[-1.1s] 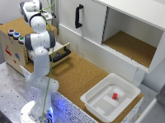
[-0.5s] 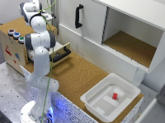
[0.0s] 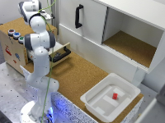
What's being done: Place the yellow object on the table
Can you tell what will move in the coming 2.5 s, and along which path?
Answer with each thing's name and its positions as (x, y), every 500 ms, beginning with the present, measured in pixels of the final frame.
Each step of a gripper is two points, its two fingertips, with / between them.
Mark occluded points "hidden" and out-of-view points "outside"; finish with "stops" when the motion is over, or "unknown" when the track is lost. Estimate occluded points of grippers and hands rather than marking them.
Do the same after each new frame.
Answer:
yellow block: hidden hidden hidden (55, 48) (67, 57) (76, 61)
gripper: (39, 26)/(36, 27) (39, 25)/(35, 25) (44, 32)/(40, 32) (58, 46)/(55, 45) (69, 54)/(67, 52) (78, 58)/(75, 56)

